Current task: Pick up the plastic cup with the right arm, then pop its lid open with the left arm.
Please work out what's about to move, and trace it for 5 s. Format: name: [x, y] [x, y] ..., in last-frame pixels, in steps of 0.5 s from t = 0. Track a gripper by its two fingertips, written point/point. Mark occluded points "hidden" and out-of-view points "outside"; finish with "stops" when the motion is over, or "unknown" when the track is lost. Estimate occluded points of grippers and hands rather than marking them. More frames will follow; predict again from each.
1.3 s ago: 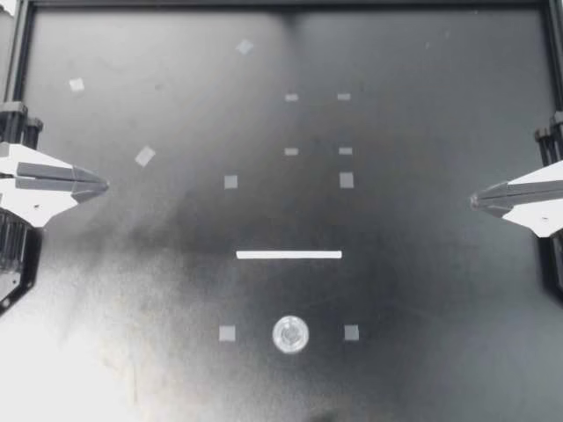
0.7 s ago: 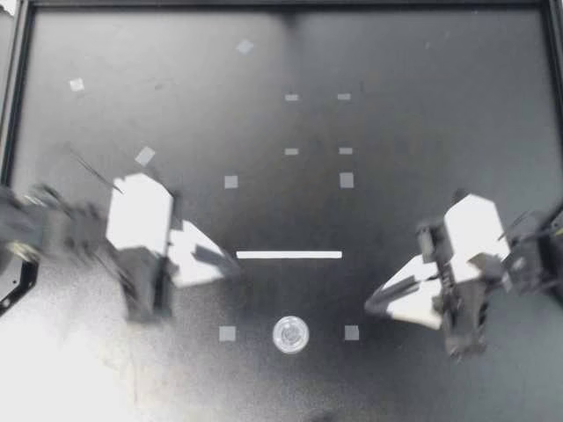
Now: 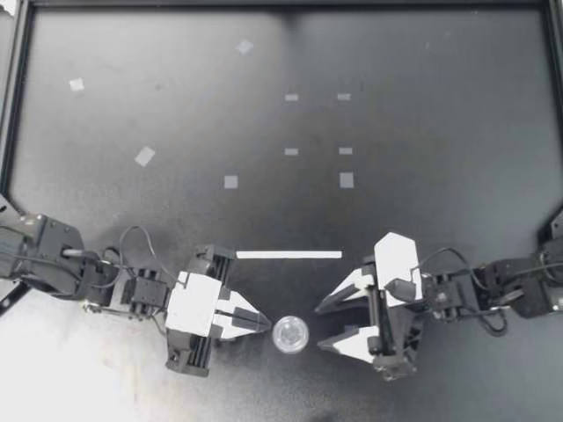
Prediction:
clear plastic cup: [290, 334] [290, 334] [287, 334] [288, 333] [291, 334] [295, 334] [311, 331] [327, 315] [318, 308] [310, 306] [311, 305]
clear plastic lid: [290, 335] [289, 335] [286, 334] [285, 334] [284, 334] [284, 335] [302, 331] [324, 315] [315, 308] [319, 288] [350, 255]
left gripper: [272, 324]/[271, 328] [278, 323]/[277, 328] [281, 326]/[280, 331] [280, 328]/[279, 333] [280, 328]/[279, 334] [279, 329]/[278, 334] [279, 307]/[278, 311] [287, 284]/[286, 288] [290, 293]/[288, 296] [291, 297]/[286, 302] [278, 281]/[270, 313]
right gripper: [315, 310]/[318, 345] [303, 315]/[304, 347] [296, 317]/[297, 349] [294, 318]/[295, 349] [294, 320]/[294, 348] [293, 322]/[293, 347] [308, 316]/[310, 345] [320, 300]/[329, 331] [312, 293]/[319, 326] [305, 291]/[311, 324] [307, 291]/[312, 323]

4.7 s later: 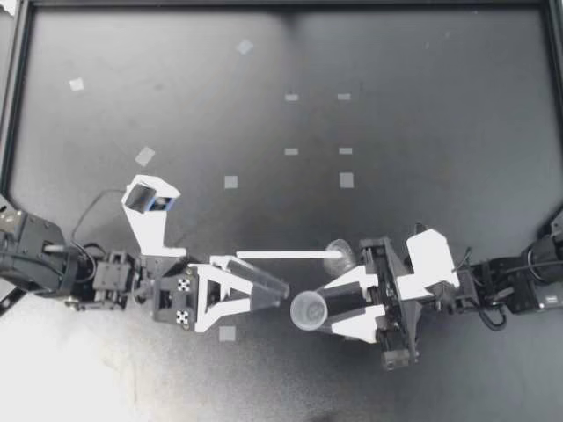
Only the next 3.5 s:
clear plastic cup: [310, 310] [312, 302] stops
clear plastic lid: [340, 258] [358, 254] [365, 253] stops
left gripper: [289, 290]/[281, 300] [271, 276]/[262, 321] [264, 271]/[255, 330] [263, 272]/[254, 330] stops
right gripper: [304, 296]/[311, 327] [309, 287]/[312, 321] stops

